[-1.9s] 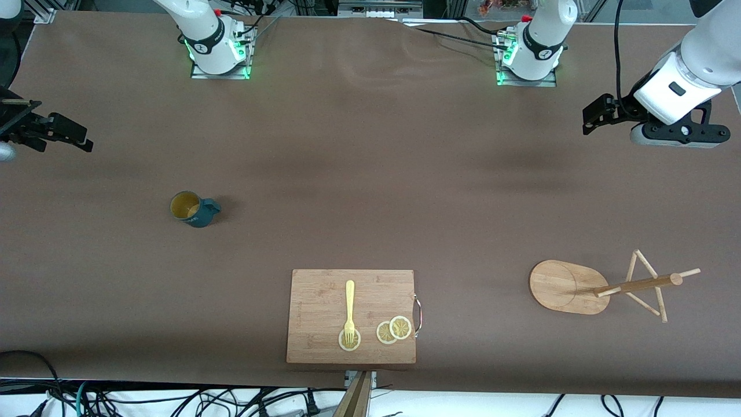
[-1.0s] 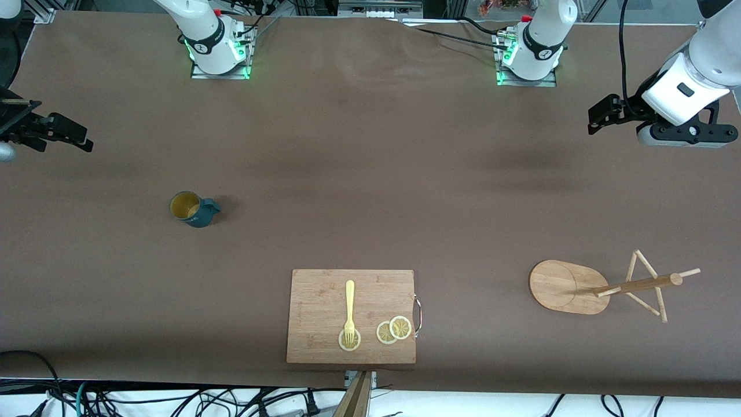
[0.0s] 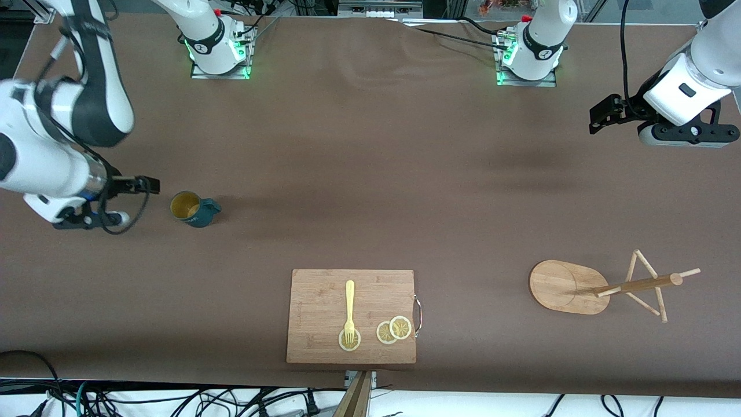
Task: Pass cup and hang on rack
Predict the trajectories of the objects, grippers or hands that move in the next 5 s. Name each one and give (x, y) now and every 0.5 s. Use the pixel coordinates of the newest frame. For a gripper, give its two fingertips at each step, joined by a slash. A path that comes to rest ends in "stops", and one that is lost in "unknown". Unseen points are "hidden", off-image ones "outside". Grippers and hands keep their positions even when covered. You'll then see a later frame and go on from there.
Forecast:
teal mug with yellow interior: (195, 210) (195, 210) (195, 210) (200, 204) (255, 198) (340, 193) (397, 189) (412, 184) stops
robot's left gripper: (592, 129)/(636, 131) (595, 129)/(639, 131) (593, 130)/(637, 133) (589, 137)/(633, 140) (572, 162)/(612, 166) (568, 171)/(606, 177) (562, 173)/(596, 187) (550, 175)/(575, 200) (526, 177)/(539, 206) (494, 176)/(499, 206) (471, 179)/(473, 209)
robot's right gripper: (117, 192)/(155, 190) (147, 209)/(181, 207) (167, 206)/(183, 205) (173, 207)/(175, 206) (224, 199)/(226, 199) (325, 187)/(326, 187) (392, 181)/(393, 181) (394, 177)/(408, 180) (343, 155)/(377, 168) (219, 167)/(259, 178) (150, 149)/(195, 154)

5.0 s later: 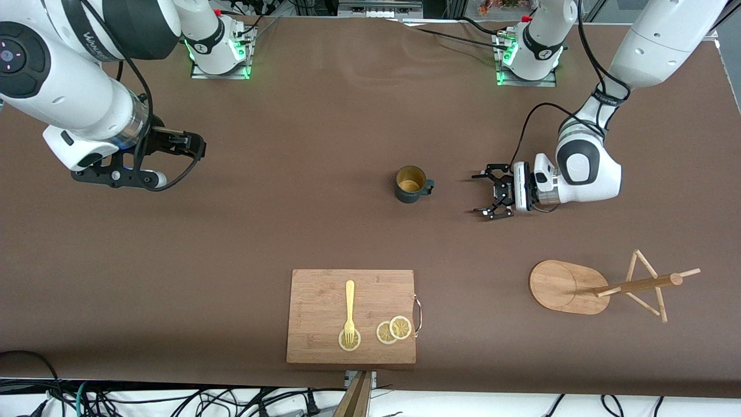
teal mug with yellow interior: (412, 184) (412, 184) (412, 184) (412, 184) (412, 184) (412, 184) (420, 188) (457, 188) (514, 171) (538, 161) (581, 164)
robot's left gripper: (472, 179)/(474, 209) (464, 183)/(463, 213) (449, 180)/(448, 211) (439, 174)/(437, 203) (430, 170)/(428, 199) (425, 174)/(423, 192) (427, 184)/(427, 190) (467, 186)/(467, 193) (528, 163)/(528, 170) (551, 152)/(549, 158) (599, 152)/(593, 157)
robot's right gripper: (150, 150)/(196, 155) (112, 147)/(156, 146) (108, 141)/(149, 138) (65, 156)/(107, 156) (60, 148)/(103, 148) stops

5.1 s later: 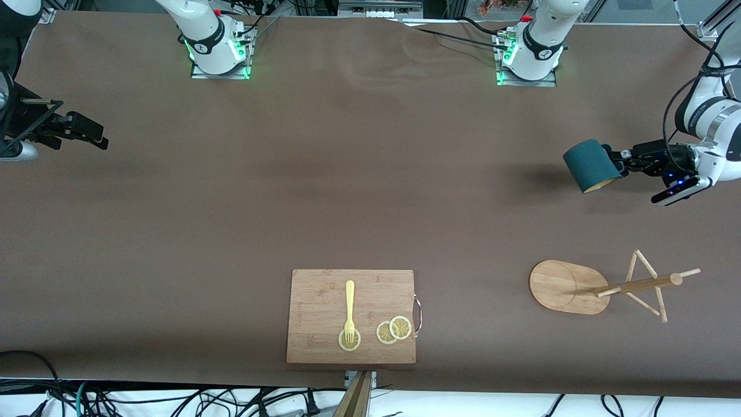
teal mug with yellow interior: (593, 166) (608, 188) (624, 214) (623, 225) (630, 233) (637, 241) (637, 248) (633, 257) stops
robot's left gripper: (609, 156)/(602, 160) (621, 177)/(614, 178) (646, 204)/(638, 204) (644, 213)/(636, 212) (650, 217)/(642, 216) (656, 227)/(648, 227) (659, 232)/(650, 231) (663, 233)/(646, 235) (695, 211)/(668, 222) (698, 168)/(685, 185) (654, 135)/(667, 159)
robot's right gripper: (61, 145)/(104, 145) (61, 145)/(104, 145) (62, 143)/(105, 143) (62, 143)/(105, 143) (62, 143)/(105, 143) (64, 141)/(106, 142) (66, 140)/(107, 140) (73, 140)/(115, 140) stops

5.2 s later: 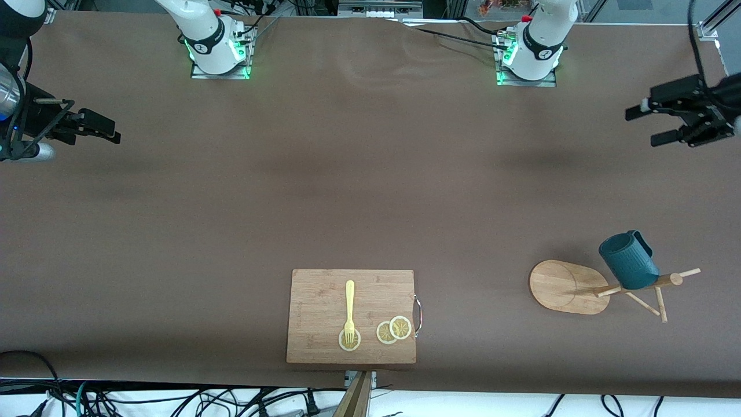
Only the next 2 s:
robot's left gripper: (628, 117)/(650, 141) (588, 98)/(629, 109) (592, 115)/(638, 116) (605, 123)/(650, 126) (605, 124)/(649, 126)

